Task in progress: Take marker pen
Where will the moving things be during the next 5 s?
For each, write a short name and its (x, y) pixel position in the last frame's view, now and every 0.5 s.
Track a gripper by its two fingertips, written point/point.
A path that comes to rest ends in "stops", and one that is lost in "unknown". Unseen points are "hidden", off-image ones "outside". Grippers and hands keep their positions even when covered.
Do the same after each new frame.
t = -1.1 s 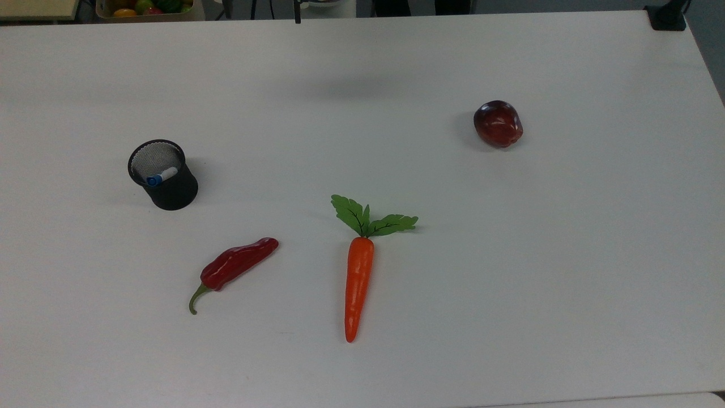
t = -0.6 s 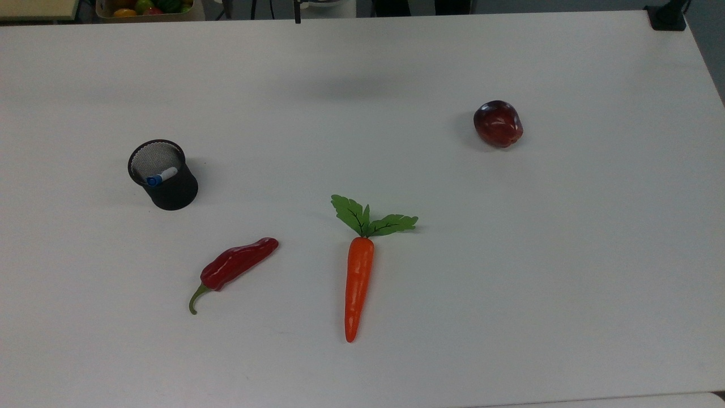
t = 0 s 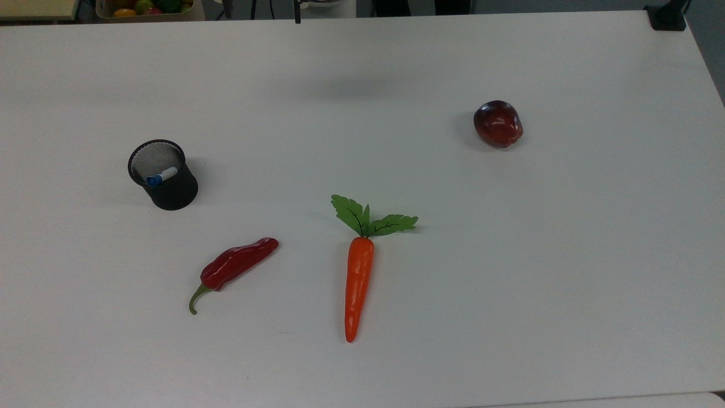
white marker pen with blue cap: (163, 176) (163, 176) (163, 176) (163, 176) (163, 176) (163, 176) (163, 176) (163, 175) (155, 170) (130, 150) (145, 129)
gripper: (233, 14)/(295, 19) (221, 20)/(284, 25) (166, 37)/(228, 46) (123, 93)/(181, 103) (120, 144)/(177, 151) (132, 179)/(171, 184) (144, 185)/(165, 187) (148, 186)/(160, 187) (141, 181)/(153, 183) (103, 151)/(116, 154) (103, 125)/(116, 129)

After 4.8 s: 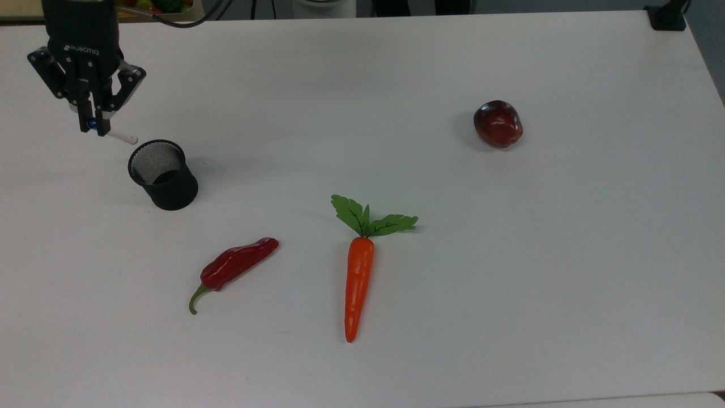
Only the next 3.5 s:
white marker pen with blue cap: (114, 134) (192, 122) (286, 102) (326, 94) (335, 115) (339, 139) stops
gripper: (89, 130)/(102, 133) (169, 122)/(181, 125) (271, 109)/(282, 110) (324, 105)/(335, 105) (339, 136)/(349, 136) (332, 156)/(346, 157) (313, 154)/(363, 155) (301, 105)/(357, 107)

